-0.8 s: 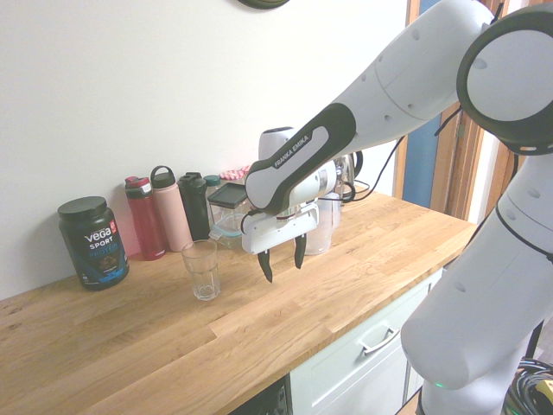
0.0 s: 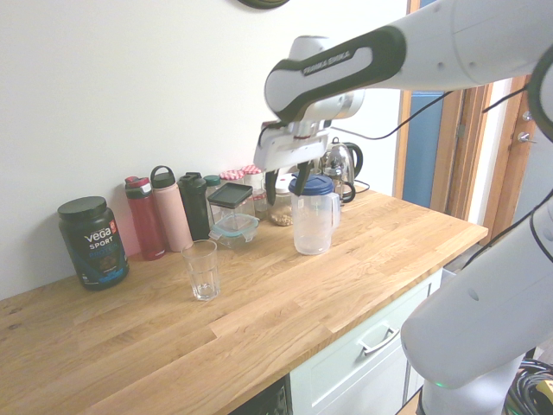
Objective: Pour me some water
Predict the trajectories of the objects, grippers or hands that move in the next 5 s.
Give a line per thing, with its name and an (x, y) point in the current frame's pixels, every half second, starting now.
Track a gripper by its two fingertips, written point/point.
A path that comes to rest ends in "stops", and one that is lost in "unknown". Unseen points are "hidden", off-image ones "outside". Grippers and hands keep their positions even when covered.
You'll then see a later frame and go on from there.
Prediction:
clear plastic pitcher with blue lid: (313, 214) (313, 214) (313, 214) (312, 214) (308, 212) (306, 211) (275, 214) (247, 217) (237, 221) (236, 217) (236, 214)
robot gripper: (271, 205)/(298, 195) (296, 209)/(321, 199) (322, 212)/(344, 203) (320, 215)/(341, 204) (318, 213)/(335, 204) (319, 211)/(327, 205) (292, 205)/(297, 200) (268, 201)/(270, 197) (253, 202)/(256, 197) (248, 197)/(251, 193) (243, 193)/(246, 189)

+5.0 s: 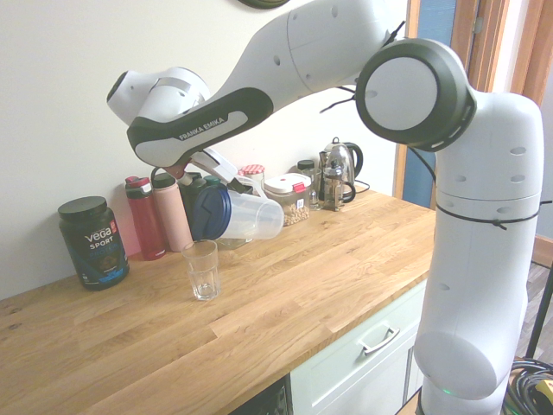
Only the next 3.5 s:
clear plastic pitcher with blue lid: (236, 214) (238, 217) (240, 220) (244, 222) (271, 211) (299, 200) (312, 199) (313, 208)
robot gripper: (243, 193)/(246, 189) (249, 197)/(252, 193) (255, 201)/(257, 197) (262, 205)/(264, 200) (287, 201)/(291, 197) (312, 197)/(318, 194) (322, 200)/(329, 197) (323, 209)/(329, 207)

